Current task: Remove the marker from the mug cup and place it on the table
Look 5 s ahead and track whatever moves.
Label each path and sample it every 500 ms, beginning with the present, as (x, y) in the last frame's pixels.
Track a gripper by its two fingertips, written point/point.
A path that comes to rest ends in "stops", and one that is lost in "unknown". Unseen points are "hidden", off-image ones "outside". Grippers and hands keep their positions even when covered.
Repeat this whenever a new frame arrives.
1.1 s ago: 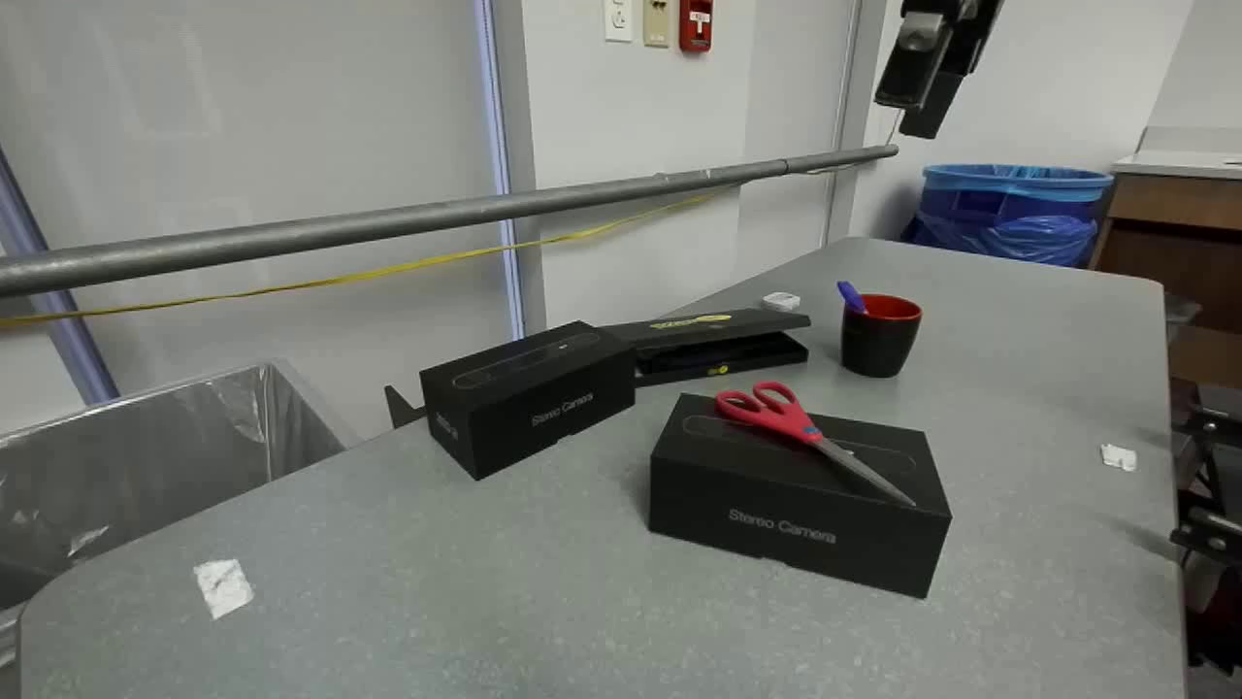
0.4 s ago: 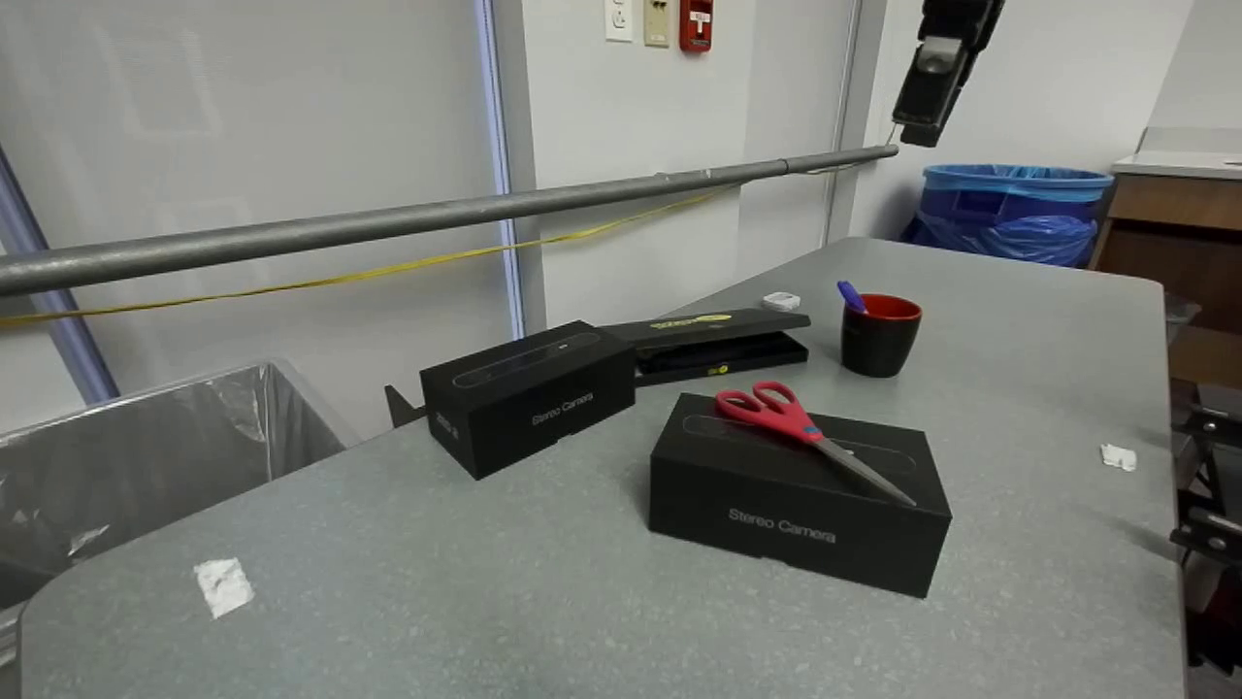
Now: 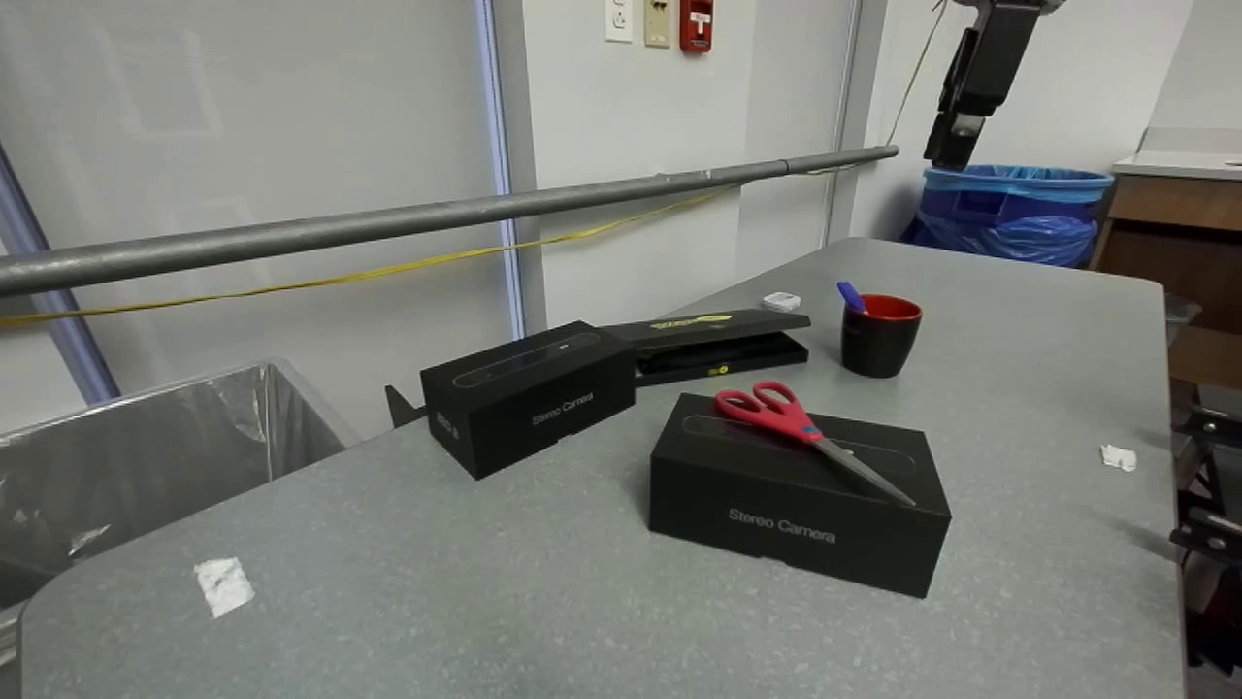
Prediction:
gripper: (937, 157)/(947, 166) (959, 149)/(959, 160) (947, 164)/(948, 179) (901, 216)/(894, 238) (891, 228)/(882, 251) (866, 253)/(858, 278) (847, 270)/(837, 295) (846, 272)/(838, 297) (851, 281)/(844, 306) (845, 294)/(842, 305) (843, 278)/(842, 282)

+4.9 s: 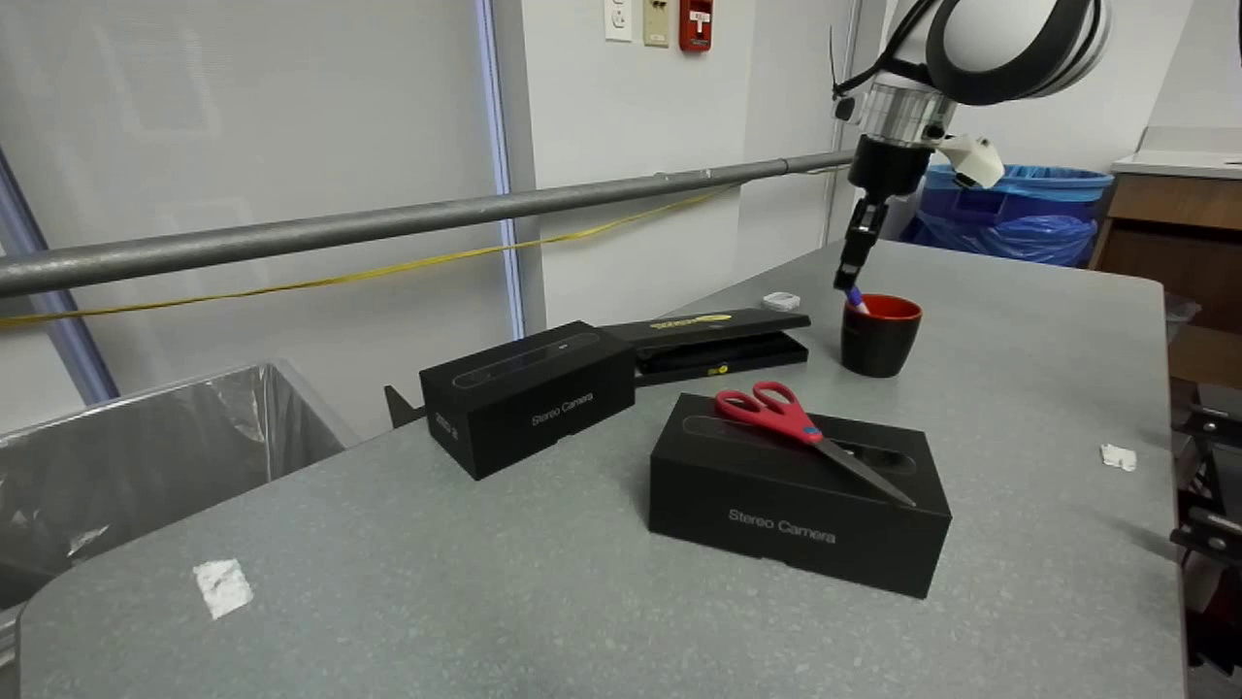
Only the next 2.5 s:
marker with blue cap: (869, 315) (885, 271) (933, 304) (943, 363) (916, 415) (911, 417)
gripper: (843, 285)/(842, 288) (855, 237)/(854, 240) (911, 239)/(913, 242) (906, 364)/(908, 369) (869, 383)/(873, 395) (855, 360)/(866, 394)

